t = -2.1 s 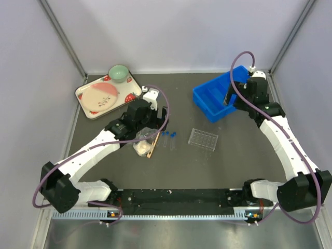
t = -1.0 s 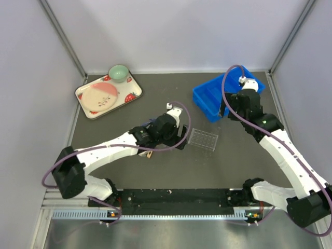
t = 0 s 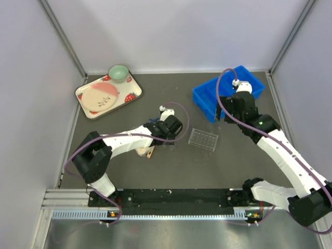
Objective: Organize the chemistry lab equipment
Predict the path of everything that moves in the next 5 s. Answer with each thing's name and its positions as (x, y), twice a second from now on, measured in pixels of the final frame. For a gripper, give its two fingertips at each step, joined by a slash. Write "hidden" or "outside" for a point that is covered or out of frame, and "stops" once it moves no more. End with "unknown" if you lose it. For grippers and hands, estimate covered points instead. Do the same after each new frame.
blue-capped test tube: hidden hidden hidden hidden hidden (180, 141) (184, 152) (184, 154) (183, 155) (188, 146) hidden
robot's left gripper: (162, 139)/(170, 140) (161, 140)/(170, 141) (164, 141)/(168, 141) (167, 140)/(167, 140) (165, 139)/(165, 139) (181, 142)/(181, 142) (186, 153)/(186, 153) (185, 154)/(185, 154) (185, 154)/(185, 154) (182, 151)/(185, 160) (163, 137)/(176, 145)
robot's right gripper: (217, 112)/(237, 113) (216, 113)/(236, 113) (215, 113)/(235, 114) (214, 114)/(234, 114) (210, 119)/(230, 118) (197, 134)/(211, 128) (187, 146)/(195, 140) (185, 148)/(190, 144) (186, 149)/(186, 148) (188, 143)/(189, 142) (207, 126)/(209, 126)

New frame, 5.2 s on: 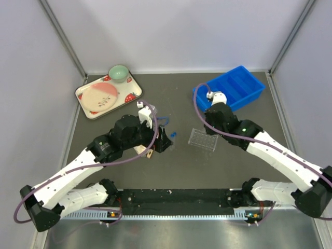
robot's left gripper: (158, 135)/(172, 142) (150, 135)/(166, 141) (150, 134)/(166, 140) (150, 133)/(166, 140) (150, 133)/(166, 140) (150, 134)/(166, 140) (151, 134)/(166, 140) (153, 136)/(168, 142) (153, 143)/(168, 146) (160, 140)/(168, 142) (156, 138)/(164, 140)
robot's right gripper: (206, 124)/(208, 124) (199, 123)/(200, 123) (195, 123)/(197, 123) (197, 123)/(198, 123) (197, 125)/(199, 125) (198, 128)/(199, 128) (193, 129)/(203, 127) (196, 127)/(207, 124) (207, 127)/(219, 124) (210, 131)/(222, 127) (210, 131)/(222, 128)

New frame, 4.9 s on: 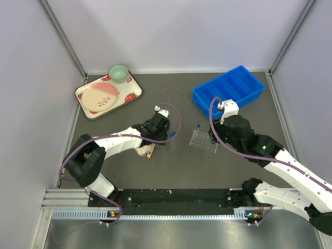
blue-capped test tube: hidden hidden hidden hidden hidden (165, 143) (173, 148) (180, 155) (181, 157) stops
robot's left gripper: (157, 138)/(165, 140) (159, 138)/(165, 140) (159, 138)/(166, 140) (159, 139)/(164, 141) (161, 140)/(161, 140) (165, 144)/(165, 144) (179, 148)/(179, 148) (180, 156)/(180, 156) stops
robot's right gripper: (210, 131)/(222, 128) (209, 131)/(222, 128) (209, 131)/(222, 128) (209, 132)/(221, 128) (208, 132)/(220, 128) (205, 137)/(216, 133) (191, 147)/(199, 140) (186, 147)/(192, 141) (182, 152)/(186, 145) (182, 151)/(184, 148) (183, 150)/(184, 148)

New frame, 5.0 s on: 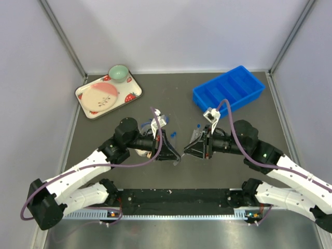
blue-capped test tube: (181, 158) (181, 158) (180, 158) (180, 159) (181, 157) (186, 149) hidden hidden hidden hidden hidden
robot's left gripper: (181, 158)/(181, 158) (181, 158)/(181, 158) (181, 159)/(181, 159) (180, 159)/(180, 159) (180, 159)/(180, 159) (179, 143)/(182, 155) (165, 139)/(176, 149) stops
robot's right gripper: (183, 150)/(184, 148) (184, 150)/(185, 148) (183, 151)/(184, 148) (182, 153)/(183, 150) (182, 153)/(182, 152) (186, 143)/(187, 143) (211, 124)/(212, 124) (208, 126)/(209, 126) (205, 125)/(206, 125) (203, 126)/(204, 126) (202, 127)/(203, 127)

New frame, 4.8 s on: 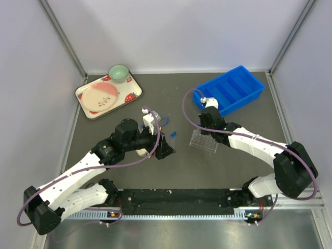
robot's left gripper: (164, 141)/(175, 150) (164, 141)/(175, 150) (164, 141)/(175, 150) (165, 141)/(175, 151) (165, 141)/(175, 151) (164, 141)/(175, 150) (160, 145)/(174, 149) (162, 145)/(171, 146) (165, 140)/(173, 141) (164, 139)/(172, 140) (166, 139)/(171, 140)
robot's right gripper: (203, 126)/(204, 126) (200, 130)/(201, 129) (199, 130)/(200, 130) (200, 131)/(202, 130) (200, 131)/(204, 130) (199, 122)/(203, 121) (194, 120)/(199, 118) (207, 128)/(212, 126) (208, 130)/(213, 128) stops

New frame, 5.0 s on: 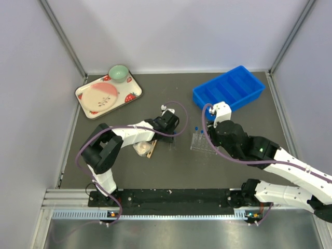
blue-capped test tube: (170, 143) (167, 144) (168, 140) (177, 154) (180, 159) (180, 161) (179, 162) (179, 162) (179, 162) (192, 150) (209, 136)
robot's left gripper: (166, 139)/(171, 140) (168, 141)/(168, 141) (169, 136)/(169, 136) (180, 152)/(180, 152) (184, 157)/(184, 157) (183, 159)/(183, 159) (183, 159)/(183, 159) (183, 159)/(183, 159) (183, 156)/(183, 161) (179, 144)/(183, 156) (171, 141)/(178, 153)
robot's right gripper: (208, 131)/(214, 129) (209, 131)/(215, 129) (215, 136)/(221, 136) (203, 145)/(208, 144) (191, 151)/(194, 148) (187, 155)/(189, 152) (184, 154)/(186, 151) (183, 154)/(185, 152) (183, 153)/(184, 153) (191, 144)/(191, 144) (213, 128)/(214, 128)

